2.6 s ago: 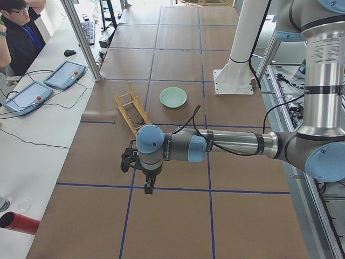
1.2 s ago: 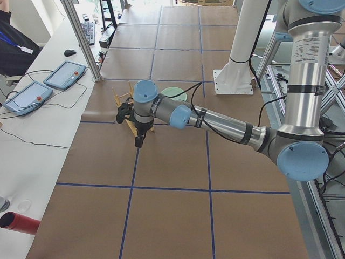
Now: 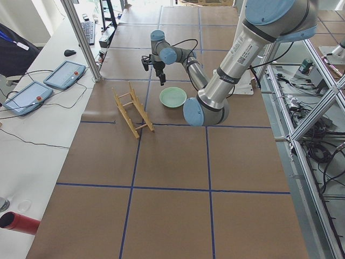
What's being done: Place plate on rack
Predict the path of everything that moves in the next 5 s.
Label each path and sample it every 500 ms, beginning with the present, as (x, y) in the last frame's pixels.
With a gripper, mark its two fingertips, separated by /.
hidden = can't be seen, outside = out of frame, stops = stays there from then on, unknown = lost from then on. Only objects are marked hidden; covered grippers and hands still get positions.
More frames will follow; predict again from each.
light green plate: (173, 97) (173, 97) (173, 97) (173, 97) (173, 97) (167, 84) (149, 63) (135, 62) (122, 68) (115, 73) (115, 78)
black robot gripper: (162, 85)/(163, 83) (167, 88)/(169, 85) (169, 89)/(170, 87) (169, 89)/(170, 87) (169, 89)/(170, 87) (164, 73)/(164, 72) (148, 52)/(148, 51) (135, 52)/(135, 50) (123, 57)/(123, 55) (117, 62)/(117, 60) (117, 67)/(118, 65)

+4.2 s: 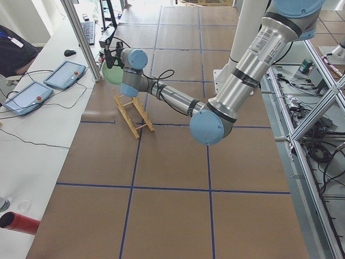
light green plate: (117, 70) (114, 76) (116, 79) (119, 83) (120, 85) (121, 87) stops
black robot gripper: (118, 59)/(119, 57) (116, 64)/(117, 63) (119, 68)/(119, 66) (121, 71)/(122, 70) (123, 74)/(123, 72) (124, 77)/(125, 74) (126, 81)/(127, 78) (127, 107)/(126, 103) (129, 132)/(125, 129) (132, 158)/(126, 155) (147, 187)/(143, 185)

